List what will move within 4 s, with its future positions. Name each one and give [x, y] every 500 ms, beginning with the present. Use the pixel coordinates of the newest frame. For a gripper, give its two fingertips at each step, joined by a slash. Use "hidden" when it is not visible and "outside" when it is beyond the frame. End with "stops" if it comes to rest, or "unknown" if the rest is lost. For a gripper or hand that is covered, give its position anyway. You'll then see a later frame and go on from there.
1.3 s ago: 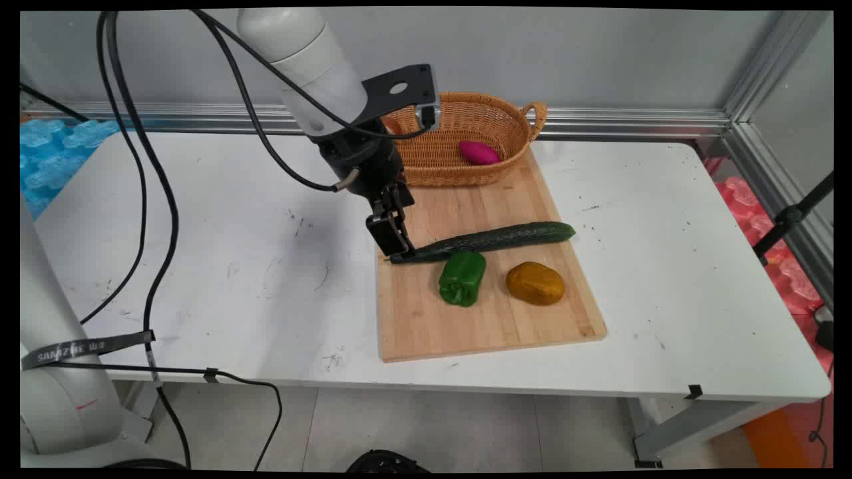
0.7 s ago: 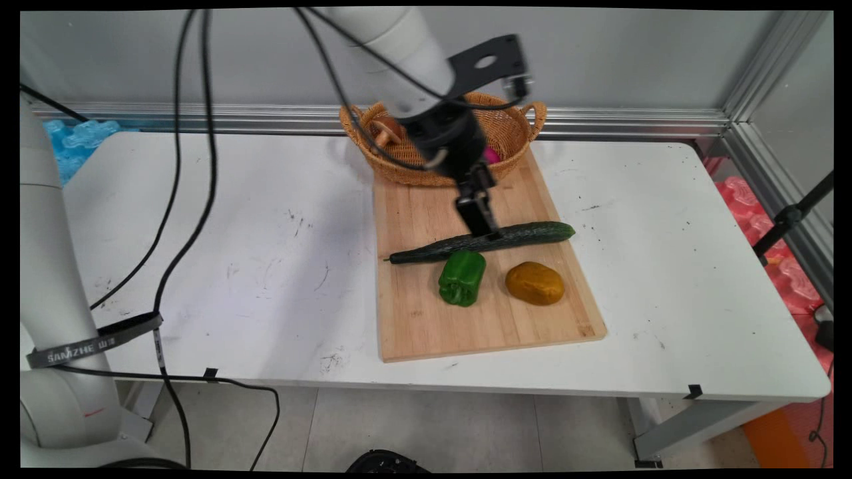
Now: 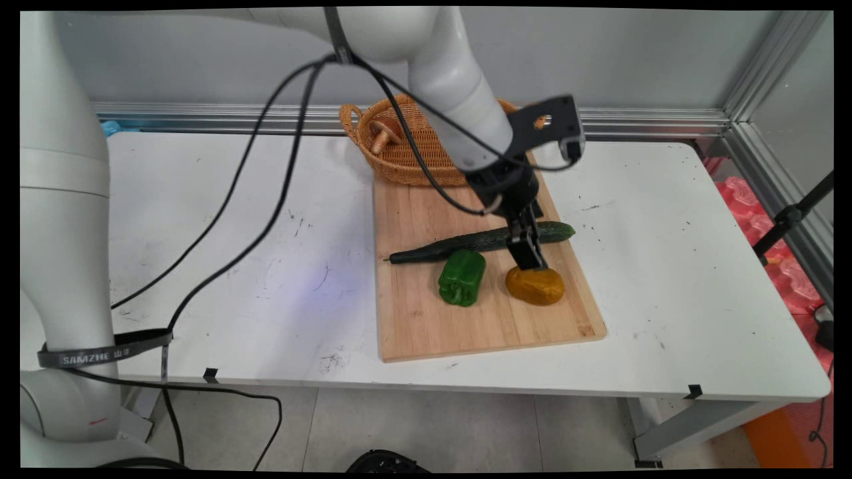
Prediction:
yellow-brown potato: [535, 283] [535, 283] [536, 281] [542, 277] [563, 229] [548, 173] [519, 126] [488, 115] [475, 113]
robot gripper: [535, 275]/[537, 257] [530, 292]/[533, 265] [531, 297]/[534, 266] [537, 292]/[539, 266] [560, 241]/[562, 219] [546, 184]/[548, 164] [518, 137]/[519, 119] [488, 126]/[489, 108] [475, 124]/[477, 106]

